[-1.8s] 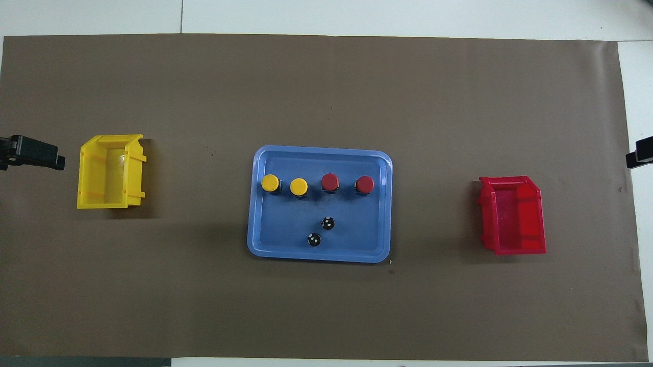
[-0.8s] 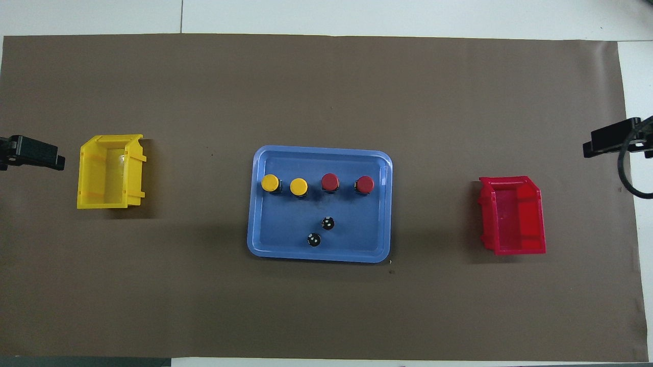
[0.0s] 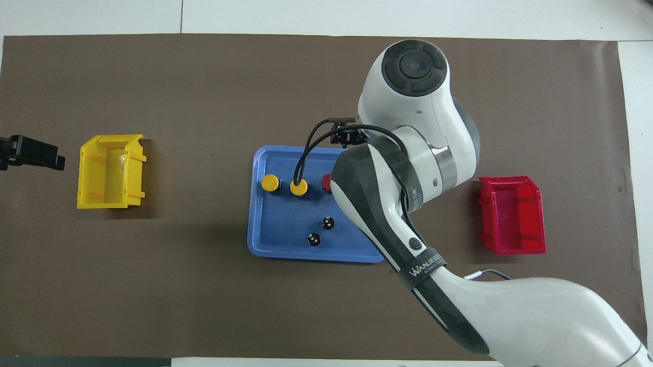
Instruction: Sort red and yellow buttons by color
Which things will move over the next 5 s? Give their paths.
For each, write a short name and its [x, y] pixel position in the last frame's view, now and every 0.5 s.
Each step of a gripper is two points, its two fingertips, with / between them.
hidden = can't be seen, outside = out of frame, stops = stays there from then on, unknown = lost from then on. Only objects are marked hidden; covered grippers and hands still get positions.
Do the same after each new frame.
red button: hidden hidden [364, 186] hidden hidden hidden hidden [530, 214] [518, 218] [515, 222] [514, 223]
yellow button: [270, 183] [270, 183] [270, 183] [270, 183] [270, 183] [270, 183] [270, 183] [270, 183] [264, 185] [163, 170] [104, 164]
robot's left gripper: [57, 162]/[3, 163] [57, 162]/[3, 163] [60, 165]/[7, 164] [74, 162]/[20, 163] [186, 165]/[136, 167] [262, 165]/[222, 168] [275, 169]/[246, 171] [282, 181]/[255, 182] [274, 181]/[257, 182] [173, 169]/[154, 170] [88, 154]/[69, 155]
robot's right gripper: [391, 143]/[348, 142] [386, 164]/[347, 163] [381, 177]/[348, 177] [380, 183]/[353, 183] [371, 187]/[355, 188] [408, 169]/[391, 169] [518, 191]/[500, 192] [542, 214]/[526, 216] [526, 218]/[512, 220] [520, 225]/[506, 227] [533, 214]/[509, 218]

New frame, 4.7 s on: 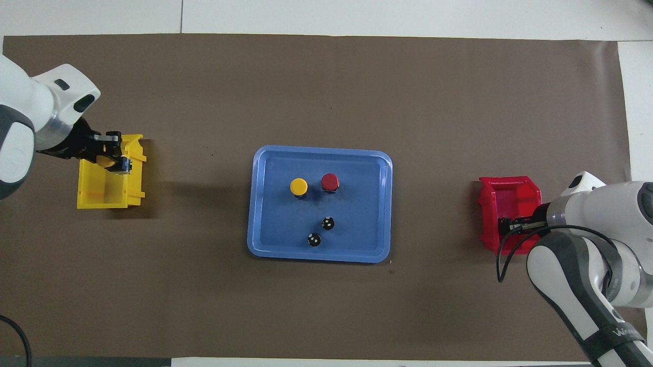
yellow button: [113, 162] [98, 166] [106, 180] [107, 181] [107, 181] [107, 181] [107, 181] [107, 181] [107, 181] [107, 181] hidden
yellow button: [299, 188] [299, 188] [299, 188] [299, 188] [299, 188] [299, 188] [299, 188] [299, 188] [299, 188] [299, 188] [268, 177]
robot's left gripper: [113, 155]/[93, 156] [92, 159]/[74, 159] [112, 177]/[95, 176] [113, 176]/[87, 176] [86, 155]/[39, 156] [108, 154]/[61, 151] [149, 152]/[104, 153] [236, 149]/[194, 153] [284, 160]/[246, 164] [310, 178]/[274, 181] [305, 187]/[288, 188]
robot's right gripper: [525, 224]/[503, 227] [543, 201]/[518, 205] [511, 147]/[471, 152] [378, 144]/[338, 143] [355, 158]/[320, 156] [348, 176]/[317, 176] [347, 184]/[319, 185] [342, 185]/[325, 185] [353, 177]/[335, 177] [457, 178]/[438, 180] [544, 183]/[525, 186]

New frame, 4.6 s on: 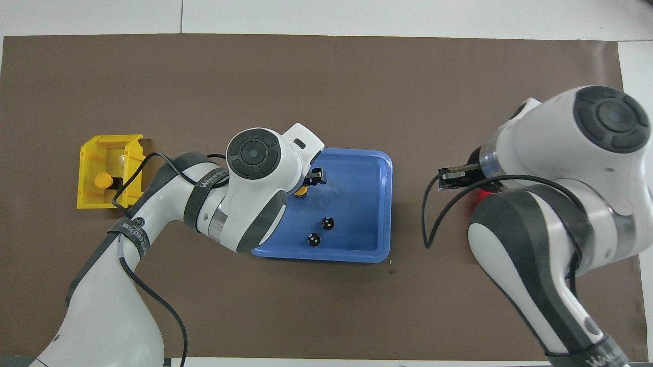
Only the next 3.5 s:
red button: hidden hidden [521, 188] [517, 195] [513, 202] stops
yellow button: [299, 188] [263, 175] [227, 162] [124, 140] [76, 131] [96, 145] [107, 154] [109, 155]
robot's left gripper: [312, 180]/[276, 183] [305, 187]/[288, 189] [255, 164]/[237, 168] [129, 133]/[109, 137] [73, 126]/[53, 129] [96, 140]/[78, 142] [110, 150]/[93, 152] [118, 147]/[82, 150]
robot's right gripper: [474, 181]/[454, 183] [543, 183]/[524, 186] [535, 186]/[517, 188] [533, 194]/[516, 197] [526, 200]/[510, 202] [525, 204]/[507, 207] [537, 196]/[511, 200] [587, 175]/[548, 182]

